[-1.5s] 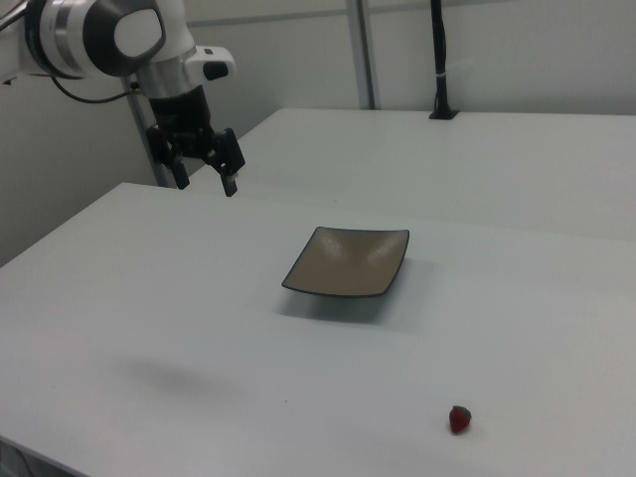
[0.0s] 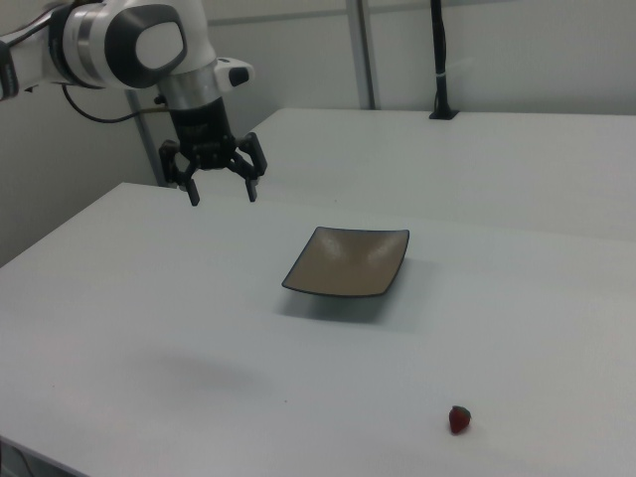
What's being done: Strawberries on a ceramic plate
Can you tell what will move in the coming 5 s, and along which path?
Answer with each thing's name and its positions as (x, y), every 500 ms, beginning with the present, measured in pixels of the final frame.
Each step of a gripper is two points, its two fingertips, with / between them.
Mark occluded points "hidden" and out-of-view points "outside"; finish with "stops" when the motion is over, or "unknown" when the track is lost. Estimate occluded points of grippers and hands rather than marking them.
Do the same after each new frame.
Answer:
red strawberry: (459, 419) (459, 419) (459, 419) (459, 419) (459, 419) (459, 419) (454, 405) (441, 367) (420, 322) (375, 258) (368, 263)
gripper: (252, 200)/(199, 204) (287, 205)/(233, 206) (358, 251)/(298, 247) (432, 328)/(369, 324) (476, 386)/(415, 383) (490, 411)/(432, 412) (475, 421)/(447, 422) (471, 415)/(451, 416) (435, 318)/(415, 320) (380, 252)/(363, 253) (365, 247)/(350, 247)

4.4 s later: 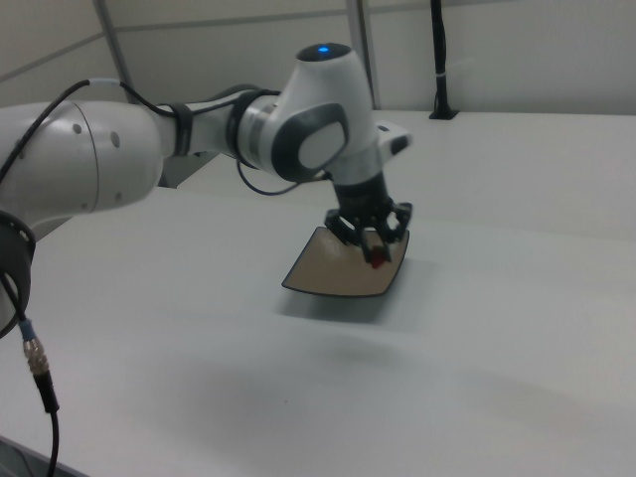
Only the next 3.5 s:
red strawberry: (377, 257) (370, 262) (363, 266) (356, 270) stops
gripper: (389, 259)/(372, 260) (365, 243)/(350, 243) (364, 261)/(350, 260) (369, 264)/(335, 264) (332, 244)/(288, 240) (263, 209)/(211, 202) (223, 198)/(176, 191) (231, 196)/(184, 190)

